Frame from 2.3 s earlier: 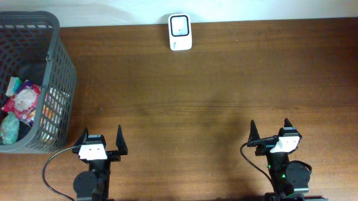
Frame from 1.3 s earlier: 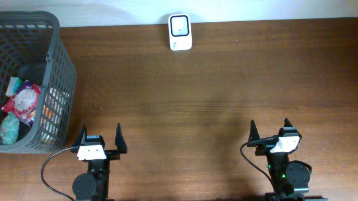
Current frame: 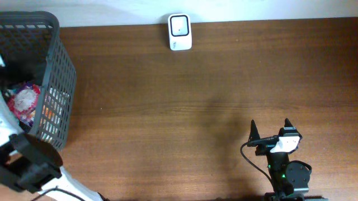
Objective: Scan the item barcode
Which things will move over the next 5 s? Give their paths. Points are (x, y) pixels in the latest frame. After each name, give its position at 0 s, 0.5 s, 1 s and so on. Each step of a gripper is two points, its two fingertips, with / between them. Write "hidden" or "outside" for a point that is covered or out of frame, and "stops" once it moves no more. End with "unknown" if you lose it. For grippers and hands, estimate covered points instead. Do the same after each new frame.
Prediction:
red and purple package: (23, 102) (23, 102) (18, 63) (103, 74) (189, 85) (189, 85) (189, 85) (191, 86) (194, 87) (197, 88) (199, 89)
teal wipes pouch: hidden (16, 129) (21, 127) (21, 127) (21, 127) (21, 127) hidden hidden hidden (173, 84) (171, 88)
left gripper: (8, 81)/(31, 75) (20, 99)/(36, 92) (3, 60)/(12, 52) (91, 71)/(105, 69) (180, 82)/(197, 85) (15, 94)/(34, 87) (17, 122)/(30, 118) (70, 110)/(84, 106) (124, 98)/(138, 94) (163, 83)/(178, 80) (144, 59)/(160, 58)

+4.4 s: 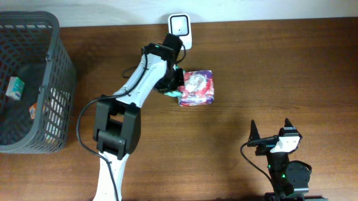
teal wipes pouch: (174, 83) (171, 87) stops
white tube with gold cap: (52, 114) (52, 114) (52, 114) (52, 114) (22, 69) (85, 61) (161, 88) (151, 92) stops
small orange packet: (39, 110) (39, 110) (39, 110) hidden (25, 111) (25, 111) (25, 111) (25, 111) (25, 111) hidden hidden
left gripper: (167, 88)/(181, 85) (148, 64)/(164, 63) (57, 73)/(73, 67) (18, 100)/(30, 93) outside outside (155, 88)/(168, 89) (115, 55)/(128, 57) (59, 21)/(73, 24) (40, 68)/(52, 65) (20, 114)/(30, 106)

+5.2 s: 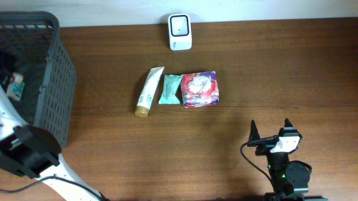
white tube with gold cap: (149, 92) (150, 92) (146, 91) (144, 91) (145, 91) (145, 91) (145, 91) (145, 91) (139, 93) (136, 93) (135, 93)
small orange packet: (15, 77) (125, 86) (157, 88) (155, 88) (155, 88) (155, 88) (155, 88) (154, 88) (147, 89) stops
small green and white tissue pack: (15, 88) (15, 88) (15, 88) hidden hidden (15, 88) (2, 11) (99, 58) (158, 90) stops
left gripper: (7, 79)/(16, 70) (120, 84)/(131, 81) (156, 65)/(170, 65) (55, 50)/(73, 47) (9, 70)/(29, 66) (11, 88)/(30, 87) outside outside (152, 88)/(165, 88) (116, 25)/(128, 25) (81, 12)/(93, 11)
right gripper: (252, 119)/(287, 118) (252, 119)/(287, 118) (252, 119)/(287, 118) (252, 119)/(287, 118) (252, 119)/(287, 118) (252, 119)/(287, 118) (252, 119)/(287, 118) (252, 119)/(287, 118) (252, 119)/(287, 118) (252, 119)/(287, 118) (247, 119)/(281, 112)

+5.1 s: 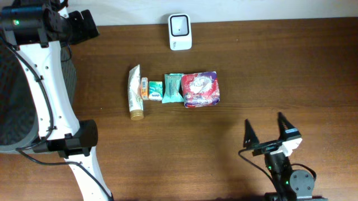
red and purple package: (201, 89) (201, 89) (209, 90) (229, 91) (224, 92) (202, 74) (191, 40) (174, 30) (183, 38) (198, 56) (214, 74)
right gripper: (247, 119)/(280, 112) (248, 101)/(274, 88) (223, 82)/(224, 78) (228, 88)/(236, 87) (206, 92)/(219, 89) (187, 74)/(197, 70) (198, 44)/(198, 41) (185, 35)/(184, 32) (195, 41)/(193, 37) (215, 53)/(213, 49) (234, 65)/(232, 60)

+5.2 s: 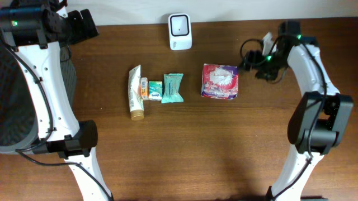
red and purple package: (220, 82) (198, 55) (235, 30) (313, 48) (313, 60) stops
teal wipes pouch: (173, 88) (173, 88) (173, 88) (173, 88) (173, 88) (182, 89) (219, 89) (215, 94) (197, 100) (200, 97) (205, 91)
right gripper: (242, 69)/(239, 65) (203, 63)/(205, 57) (240, 42)/(239, 37) (281, 61)/(280, 55) (183, 74)/(182, 69) (181, 91)/(182, 84) (211, 91)/(219, 88) (199, 99)/(209, 96) (175, 107)/(186, 104) (195, 97)/(203, 95) (225, 93)/(210, 85)

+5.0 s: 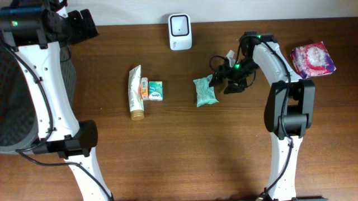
teal wipes pouch: (205, 91) (199, 88) (192, 85) (188, 54) (200, 53) (223, 76) (232, 89) (218, 87) (206, 86) (191, 57) (176, 16)
right gripper: (225, 93)/(210, 85) (208, 90)/(201, 83) (191, 88)/(192, 80) (189, 63)/(188, 58) (200, 64)/(202, 61) (219, 85)/(225, 84) (229, 95)/(236, 94) (226, 87)/(227, 83) (208, 86)/(210, 81) (190, 62)/(191, 58) (175, 25)/(173, 19)

